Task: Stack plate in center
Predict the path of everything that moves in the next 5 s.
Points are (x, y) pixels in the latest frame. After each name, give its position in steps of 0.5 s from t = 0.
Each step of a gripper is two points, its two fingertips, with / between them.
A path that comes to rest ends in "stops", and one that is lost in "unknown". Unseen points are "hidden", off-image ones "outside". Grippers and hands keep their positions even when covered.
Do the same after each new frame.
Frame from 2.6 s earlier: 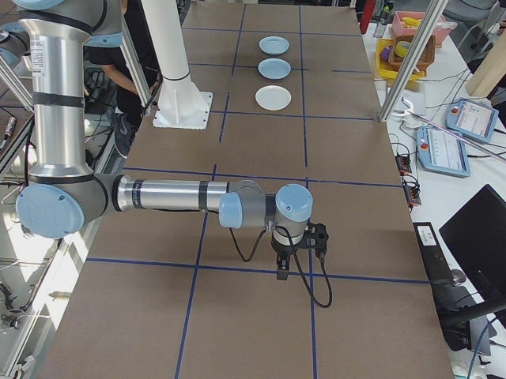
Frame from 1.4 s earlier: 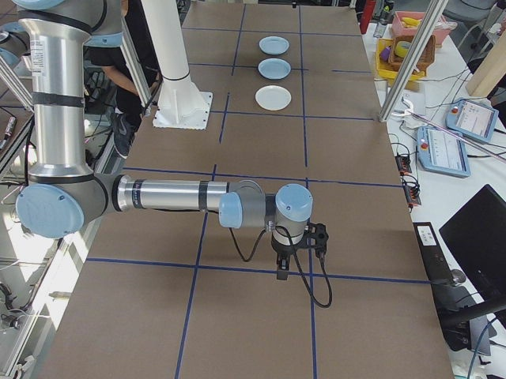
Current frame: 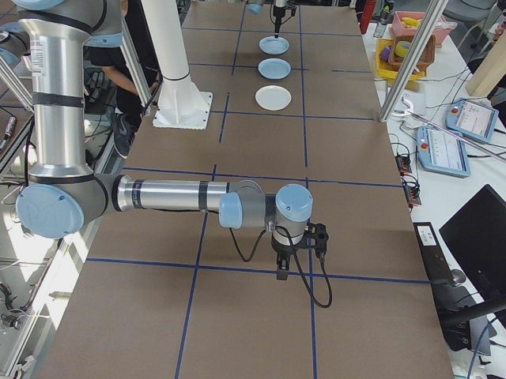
light blue plate: (274, 45) (274, 45) (274, 45) (275, 42) (277, 40) (278, 42) (278, 48) (278, 54) (277, 60) (275, 65) (274, 68)
left gripper: (277, 38)/(277, 35) (277, 39)/(277, 36) (277, 40)/(277, 38) (277, 36)/(277, 34) (278, 33)/(278, 30) (278, 35)/(278, 33) (277, 41)/(277, 39) (276, 46)/(276, 44) (275, 47)/(275, 44) (274, 48)/(274, 45) (272, 54)/(273, 50)

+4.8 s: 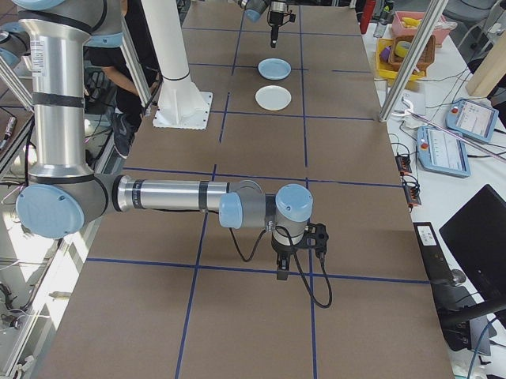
white plate: (273, 98) (273, 98) (273, 98) (273, 98) (272, 98) (272, 98) (272, 95) (274, 83) (275, 71) (276, 63) (275, 64)
left gripper: (273, 48)/(274, 45) (271, 60)/(272, 56) (270, 71)/(271, 68) (269, 81)/(270, 77) (269, 84)/(270, 81) (270, 87)/(270, 84) (271, 86)/(271, 83) (274, 74)/(274, 72) (276, 62)/(276, 60) (278, 53)/(278, 51) (277, 52)/(277, 50)

